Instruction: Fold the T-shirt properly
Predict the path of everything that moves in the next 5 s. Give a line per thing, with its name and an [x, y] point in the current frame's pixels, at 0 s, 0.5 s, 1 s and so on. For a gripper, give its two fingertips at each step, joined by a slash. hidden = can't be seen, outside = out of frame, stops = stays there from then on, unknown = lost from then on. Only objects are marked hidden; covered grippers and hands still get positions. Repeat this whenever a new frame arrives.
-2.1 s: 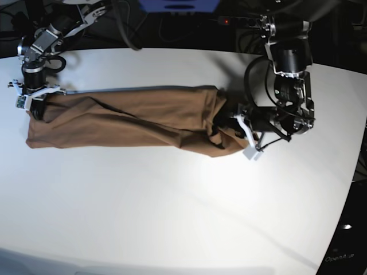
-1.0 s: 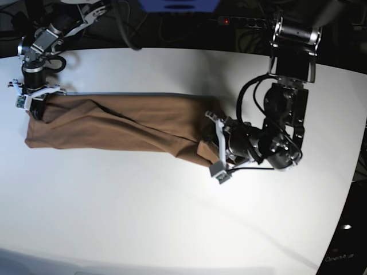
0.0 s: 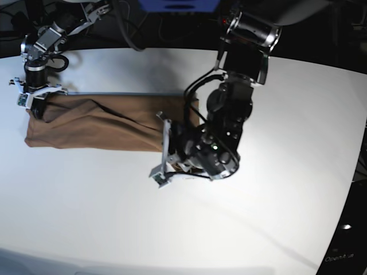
brown T-shirt: [118, 124] [117, 124] [114, 123] [112, 122] [110, 122] [107, 121] [107, 121] [110, 120] [112, 117] stops
robot's left gripper: [176, 146]/[175, 144] [171, 134]/[171, 133] [172, 128]/[171, 127] [141, 132]/[139, 131] [145, 127]/[143, 127] [139, 125]/[137, 124] [131, 118]/[129, 117] [157, 123]/[139, 124] [144, 140]/[126, 144] [169, 143]/[152, 148] [126, 154]/[106, 151]

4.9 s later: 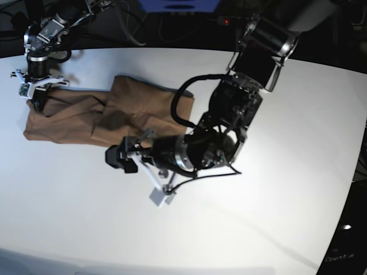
robot's left gripper: [133, 157]/[113, 156] [128, 165]/[109, 149] [130, 177]/[117, 156] [127, 168]/[125, 145] [121, 159]/[124, 136] [126, 154]/[130, 132] [127, 154]/[131, 132] [130, 146]/[132, 136] [135, 162]/[135, 156] [135, 162]/[135, 157] [133, 164]/[134, 159]

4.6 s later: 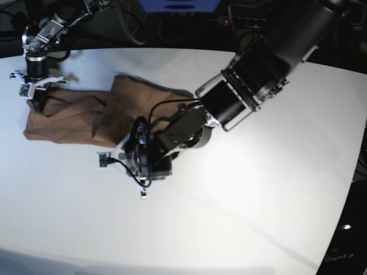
robot's left gripper: [137, 161]/[137, 157] [135, 165]/[135, 160] [142, 161]/[143, 147] [145, 159]/[145, 146] [145, 154]/[145, 150] [149, 165]/[149, 162] [150, 171]/[149, 168] [155, 177]/[154, 174] [158, 199]/[157, 197] [159, 164]/[159, 162] [163, 142]/[163, 140]

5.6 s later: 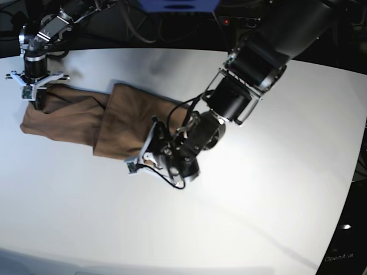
brown T-shirt: [110, 121] [107, 122] [89, 99] [101, 103] [116, 112] [125, 117] [128, 119] stops
robot's left gripper: [161, 141]/[161, 139] [156, 127]/[155, 125] [142, 105]/[141, 103] [158, 105]/[157, 104] [184, 117]/[184, 116] [195, 123]/[194, 122] [197, 123]/[196, 122] [198, 124]/[197, 123] stops
robot's right gripper: [34, 108]/[34, 108] [19, 120]/[19, 120] [6, 129]/[6, 129] outside outside [6, 145]/outside [36, 143]/[28, 136] [35, 134]/[27, 126] [44, 139]/[35, 129] [54, 141]/[46, 131] [54, 132]/[53, 131]

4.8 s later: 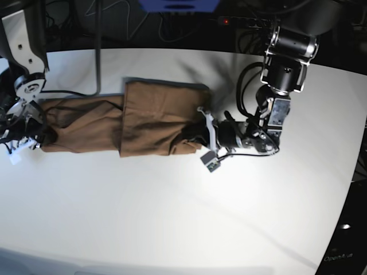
brown T-shirt: [130, 120] [128, 119] [136, 121] [147, 121] [156, 121] [161, 122] [162, 122] [163, 123] [163, 122] [236, 123] [235, 123]
robot's left gripper: [200, 125]/[199, 124] [199, 126]/[199, 125] [199, 125]/[198, 124] [198, 125]/[197, 124] [197, 124]/[196, 123] [196, 123]/[195, 122] [195, 123]/[194, 122] [195, 124]/[194, 123] [198, 126]/[197, 125] [275, 121]/[274, 119] [271, 118]/[270, 117]
robot's right gripper: [55, 136]/[51, 131] [45, 130]/[43, 129] [66, 137]/[64, 137] [106, 143]/[104, 144] [131, 131]/[129, 132] [167, 141]/[165, 142] [183, 148]/[182, 149] [196, 143]/[194, 144] [187, 135]/[185, 135] [188, 133]/[186, 134] [183, 129]/[181, 130]

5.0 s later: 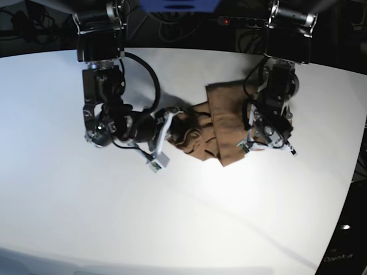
brown T-shirt: [235, 123] [192, 130] [149, 138] [142, 129] [144, 127] [147, 125] [150, 125] [154, 122] [158, 120] stops
robot's left gripper: [271, 118]/[270, 117] [247, 125]/[246, 123] [183, 132]/[182, 131] [168, 131]/[167, 129] [189, 154]/[188, 152] [256, 116]/[255, 114] [280, 99]/[279, 97] [280, 97]/[278, 95] [279, 97]/[278, 95] [276, 90]/[275, 88] [250, 82]/[248, 81]
robot's right gripper: [183, 129]/[181, 130] [149, 134]/[147, 135] [105, 138]/[104, 139] [105, 138]/[103, 139] [104, 140]/[103, 141] [118, 143]/[116, 145] [158, 134]/[156, 135] [174, 122]/[172, 123] [199, 111]/[183, 123] [174, 138]/[165, 146] [107, 146]/[106, 146]

